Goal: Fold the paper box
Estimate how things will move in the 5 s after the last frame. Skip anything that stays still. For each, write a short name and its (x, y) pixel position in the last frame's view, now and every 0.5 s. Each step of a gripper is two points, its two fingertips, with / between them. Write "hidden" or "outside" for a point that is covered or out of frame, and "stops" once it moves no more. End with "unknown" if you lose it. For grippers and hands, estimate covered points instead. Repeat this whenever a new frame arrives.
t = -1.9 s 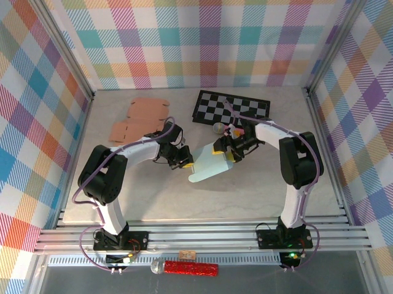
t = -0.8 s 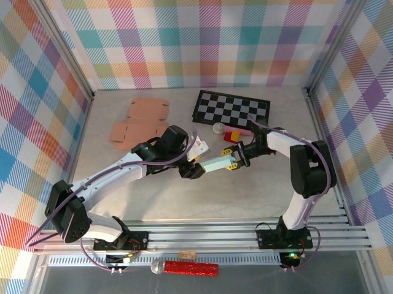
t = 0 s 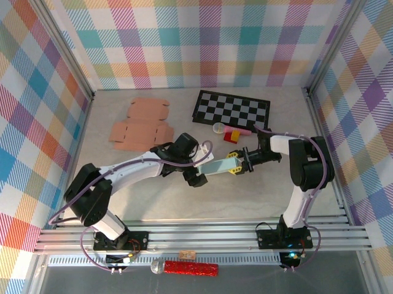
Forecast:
robot's left gripper: (196, 160)/(205, 179) (202, 160)/(210, 176) (205, 161)/(212, 174) (207, 161)/(213, 173) (207, 161)/(213, 172) (207, 161)/(213, 172) (208, 161)/(214, 172) (208, 162)/(213, 171) (209, 162)/(214, 171) (208, 162)/(214, 171) (206, 156)/(215, 167)
robot's right gripper: (226, 161)/(229, 170) (232, 157)/(236, 172) (242, 141)/(248, 158) (248, 146)/(256, 149) (243, 154)/(252, 152) (241, 159)/(246, 157) (242, 156)/(244, 155) (243, 155)/(243, 155) stops

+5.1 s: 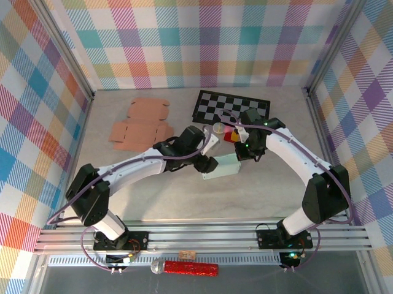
robot's left gripper: (205, 153)/(215, 163) (186, 138)/(193, 140) (187, 159)/(197, 162) (194, 155)/(203, 161) (196, 158)/(200, 161) (199, 160)/(200, 161) (200, 160)/(200, 160) stops

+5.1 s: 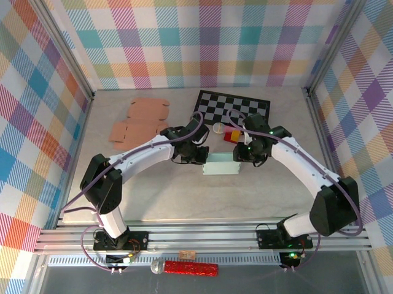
light blue paper box: (221, 164) (220, 166) (220, 166) (221, 167) (221, 169) (221, 169) (221, 169) (221, 169) (221, 169) (224, 170) (226, 172)
robot's left gripper: (203, 161)/(203, 161) (200, 163)/(200, 163) (201, 163)/(201, 163) (202, 165)/(202, 165) (197, 161)/(207, 159) (199, 164)/(205, 161) (200, 166)/(205, 164) (200, 167)/(205, 165) (200, 168)/(205, 166) (205, 169)/(208, 168) (207, 169)/(210, 169)
robot's right gripper: (236, 158)/(244, 159) (235, 154)/(246, 168) (234, 151)/(238, 167) (235, 158)/(238, 170) (235, 159)/(239, 170) (235, 159)/(239, 170) (236, 160)/(241, 171) (239, 162)/(243, 171) (239, 166)/(242, 171) (239, 160)/(246, 175) (235, 163)/(240, 182)

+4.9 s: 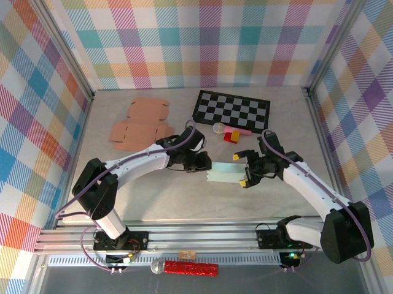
light blue paper box: (226, 172) (227, 174) (228, 175) (230, 175) (237, 173) (245, 170) (253, 167) (260, 164) stops
salmon cardboard box blank: (144, 126) (144, 126) (144, 126) (144, 126) (144, 126) (144, 126) (144, 126) (144, 126) (149, 130) (169, 142) (174, 145)
robot's left gripper: (207, 169)/(210, 168) (208, 172)/(211, 172) (206, 181)/(213, 181) (204, 177)/(212, 174) (216, 180)/(221, 177) (245, 167)/(248, 165) (231, 169)/(237, 165) (161, 140)/(164, 136) (155, 146)/(157, 142) (185, 162)/(187, 157) (151, 162)/(152, 152)
robot's right gripper: (235, 160)/(240, 180) (235, 161)/(238, 177) (241, 167)/(243, 180) (242, 165)/(250, 182) (239, 150)/(249, 161) (243, 149)/(254, 160) (245, 144)/(255, 155) (222, 133)/(233, 140) (208, 140)/(219, 145) (206, 142)/(218, 148) (202, 144)/(213, 151)

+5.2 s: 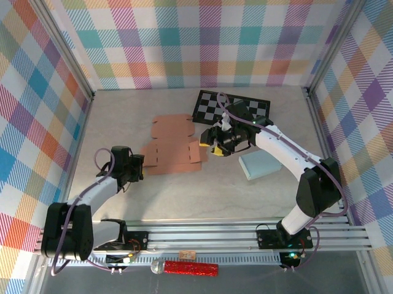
salmon cardboard box blank: (174, 145) (174, 145) (173, 144) (173, 142) (172, 138) (164, 134) (159, 133) (159, 133) (159, 133) (163, 133) (184, 142)
robot's left gripper: (143, 170)/(144, 160) (147, 170)/(147, 162) (146, 164)/(146, 157) (146, 165)/(146, 158) (145, 157)/(145, 157) (136, 143)/(136, 143) (140, 144)/(140, 144) (142, 143)/(142, 143) (144, 144)/(144, 144) (147, 148)/(146, 134) (129, 149)/(139, 135)
robot's right gripper: (200, 144)/(211, 151) (200, 144)/(210, 151) (200, 144)/(210, 151) (200, 144)/(210, 151) (199, 144)/(210, 151) (186, 142)/(195, 154) (170, 146)/(176, 161) (168, 138)/(170, 146) (169, 140)/(170, 143) (172, 136)/(172, 137) (182, 125)/(182, 125)

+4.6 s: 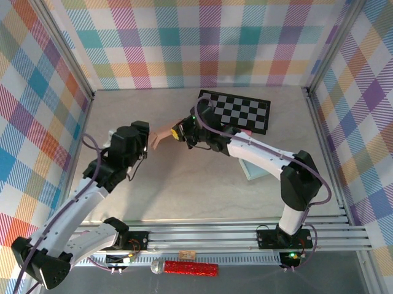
salmon cardboard box blank: (165, 133) (188, 145) (196, 159) (192, 162) (189, 164) (189, 163) (190, 161) (194, 160) (197, 159) stops
robot's left gripper: (145, 142)/(146, 126) (129, 150)/(139, 137) (136, 153)/(147, 142) (131, 169)/(141, 160) (134, 173)/(145, 167) (139, 175)/(145, 172) (145, 173)/(152, 171) (152, 173)/(160, 172) (162, 167)/(170, 167) (164, 167)/(172, 167) (168, 166)/(177, 167)
robot's right gripper: (173, 130)/(173, 131) (190, 130)/(190, 130) (182, 136)/(182, 136) (174, 140)/(175, 140) (173, 146)/(173, 147) (171, 144)/(171, 144) (173, 145)/(173, 145) (174, 147)/(175, 147) (177, 143)/(177, 143) (178, 141)/(179, 141) (179, 140)/(179, 140)

